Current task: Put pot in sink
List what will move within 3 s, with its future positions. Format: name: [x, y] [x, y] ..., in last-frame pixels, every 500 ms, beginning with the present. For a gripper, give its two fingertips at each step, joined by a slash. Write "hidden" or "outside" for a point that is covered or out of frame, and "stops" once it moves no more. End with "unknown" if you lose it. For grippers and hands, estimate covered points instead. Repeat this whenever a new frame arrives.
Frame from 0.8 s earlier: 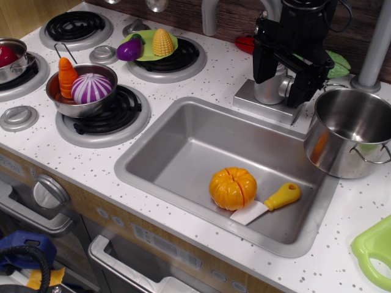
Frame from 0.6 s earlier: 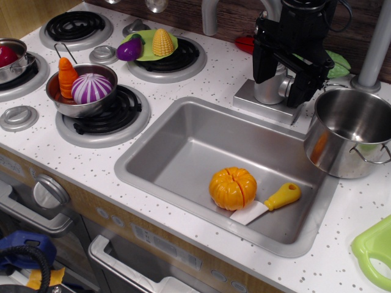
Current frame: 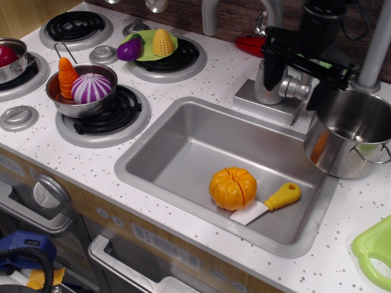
stainless steel pot: [349, 132] [349, 132] [349, 132] [341, 132] [313, 131] [248, 137] [209, 142]
black robot gripper: [269, 89]/[312, 109] [281, 91]/[327, 103] [286, 116]/[326, 122] [291, 125]/[313, 127] [271, 114]/[283, 115] [212, 119]/[222, 120] [177, 122]/[185, 122]

